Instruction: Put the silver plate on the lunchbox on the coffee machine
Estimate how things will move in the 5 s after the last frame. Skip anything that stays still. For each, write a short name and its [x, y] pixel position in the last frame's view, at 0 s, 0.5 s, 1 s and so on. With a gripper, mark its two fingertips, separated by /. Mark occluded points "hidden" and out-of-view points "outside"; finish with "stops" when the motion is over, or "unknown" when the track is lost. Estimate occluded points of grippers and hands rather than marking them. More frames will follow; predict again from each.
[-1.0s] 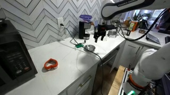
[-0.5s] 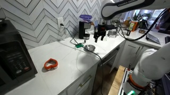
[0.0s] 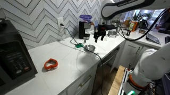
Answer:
gripper: [101, 40]/[96, 42] [101, 40]/[96, 42] [101, 40]/[96, 42] [101, 40]/[96, 42] [101, 40]/[96, 42] [101, 40]/[96, 42] [101, 40]/[96, 42] [101, 40]/[96, 42] [105, 38]/[100, 38] [100, 44]/[95, 43] [99, 45]/[94, 44]

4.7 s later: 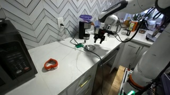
silver plate: [90, 48] [89, 48] [88, 48] [90, 43] [94, 35] [94, 19] [93, 12] [90, 8] [88, 8] [87, 11] [86, 13]
gripper: [100, 44]/[95, 43] [98, 46]/[93, 45] [94, 48]/[92, 47] [92, 46]/[92, 46] [99, 35]/[99, 35] [99, 19]/[99, 19] [99, 15]/[99, 15] [96, 10]/[96, 10] [93, 9]/[93, 9] [92, 11]/[92, 11] [90, 15]/[90, 15]

